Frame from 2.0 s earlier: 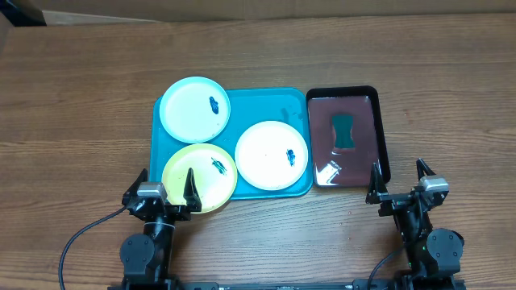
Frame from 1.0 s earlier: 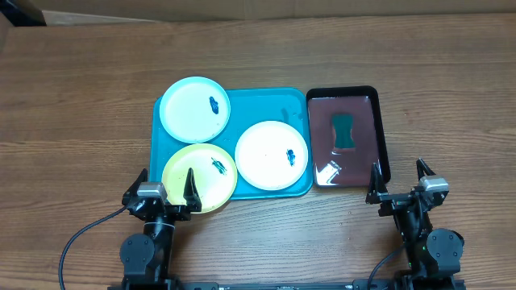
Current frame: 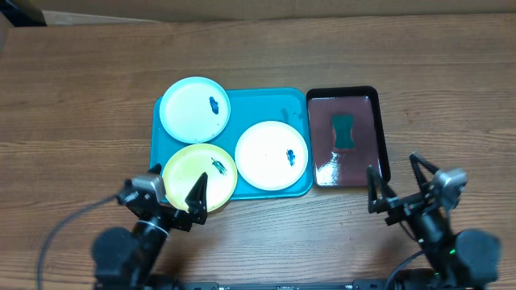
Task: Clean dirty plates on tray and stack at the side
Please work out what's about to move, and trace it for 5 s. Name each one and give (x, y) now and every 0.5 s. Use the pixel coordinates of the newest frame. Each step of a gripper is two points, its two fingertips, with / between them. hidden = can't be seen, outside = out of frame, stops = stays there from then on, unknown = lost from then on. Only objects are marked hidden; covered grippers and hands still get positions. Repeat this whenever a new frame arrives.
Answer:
robot's left gripper: (161, 165)/(203, 173) (181, 143)/(213, 140) (214, 140)/(228, 139) (220, 143)/(234, 142) (221, 143)/(234, 141) (221, 141)/(235, 140) (224, 137)/(237, 136) (224, 141)/(235, 140) (233, 147)/(239, 147) (233, 147)/(236, 146) (236, 142)/(236, 142)
robot's right gripper: (370, 167)/(411, 154) (361, 124)/(402, 123) (353, 123)/(375, 126) (338, 131)/(359, 130) (333, 143)/(353, 142) (328, 140)/(357, 138) (332, 130)/(350, 129) (331, 124)/(348, 123) (331, 125)/(349, 125) (332, 127)/(350, 126) (329, 126)/(362, 124)

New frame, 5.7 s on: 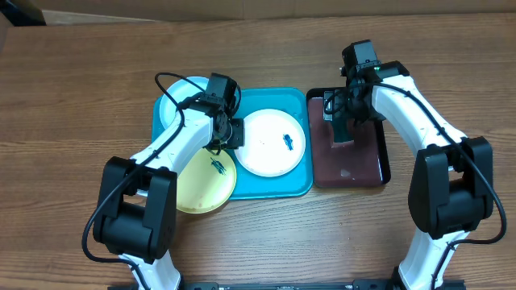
robot's right gripper: (330, 115)/(367, 114) (330, 115)/(367, 114) (330, 115)/(367, 114) (327, 122)/(360, 121) (327, 131)/(354, 131) (336, 133)/(341, 133) (345, 120)/(345, 120) (347, 121)/(347, 121) (342, 129)/(342, 129) (348, 118)/(349, 118) (347, 138)/(347, 138)

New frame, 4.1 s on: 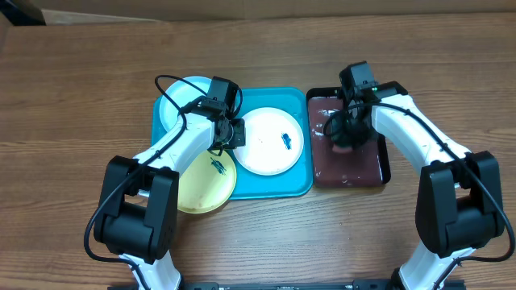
green sponge: (343, 134) (344, 134) (340, 121) (304, 115) (273, 124) (272, 133) (272, 136) (274, 134) (282, 128) (299, 122) (330, 118)
robot's right gripper: (344, 137)/(344, 137) (349, 120)/(349, 120) (346, 133)/(346, 133) (300, 103)/(300, 103) (282, 111)/(282, 111) (292, 122)/(292, 122) (290, 128)/(290, 128) (284, 133)/(284, 133) (270, 140)/(270, 140) (272, 135)/(272, 135) (346, 118)/(346, 118)

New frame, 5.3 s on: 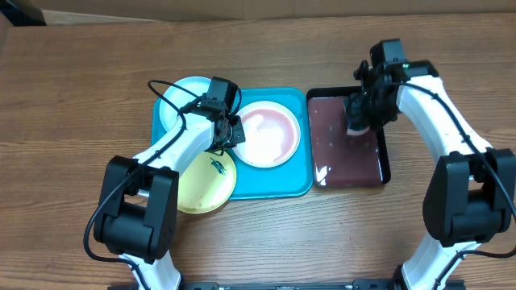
white plate: (266, 135) (270, 135) (270, 135) (272, 134) (273, 121) (274, 108) (297, 108) (322, 108) (343, 92) (349, 88) (341, 91)
green sponge: (356, 117) (357, 129) (356, 128) (356, 128) (356, 128) (356, 128) (356, 128) (356, 128) hidden hidden hidden
robot's left gripper: (230, 140)/(231, 140) (233, 142)/(238, 141) (232, 145)/(238, 144) (237, 144)/(238, 144) (236, 122)/(236, 122) (238, 107)/(238, 107) (262, 97)/(262, 97) (288, 96)/(288, 96) (318, 85)/(318, 85) (329, 80)/(329, 80) (327, 80)/(327, 80)
robot's right gripper: (357, 121)/(357, 121) (344, 128)/(364, 128) (384, 97)/(410, 106) (387, 97)/(422, 111) stops

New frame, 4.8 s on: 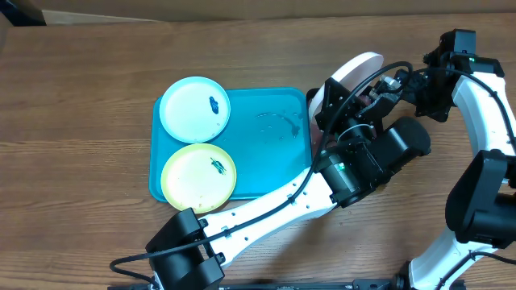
white plate: (346, 89) (331, 96) (313, 112) (184, 89) (106, 106) (105, 120) (114, 121) stops
robot's left gripper: (328, 80)/(328, 80) (313, 85)/(313, 85) (276, 102)/(277, 102) (151, 99)/(151, 99) (66, 134)/(66, 134) (80, 144)/(82, 141) (121, 131)/(127, 122) (159, 169)/(170, 162) (145, 194)/(156, 186) (162, 197)/(167, 193) (170, 201)/(170, 200)

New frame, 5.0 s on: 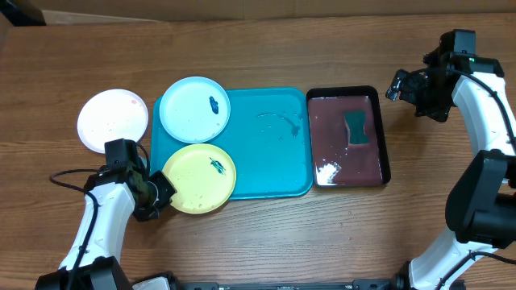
yellow plate: (199, 178) (231, 172) (266, 150) (266, 146) (262, 149) stops
robot's left gripper: (170, 201)/(170, 200) (200, 188)/(201, 188) (231, 152)/(231, 152) (228, 152)/(228, 152) (226, 158)/(226, 158) stops
robot's right gripper: (387, 97)/(422, 111) (387, 97)/(422, 111) (387, 97)/(422, 111) (387, 97)/(422, 111) (387, 97)/(422, 111) (380, 103)/(413, 119) (351, 122)/(375, 128) (348, 128)/(375, 126) (344, 132)/(369, 130) (346, 135)/(364, 133) (344, 132)/(363, 130)

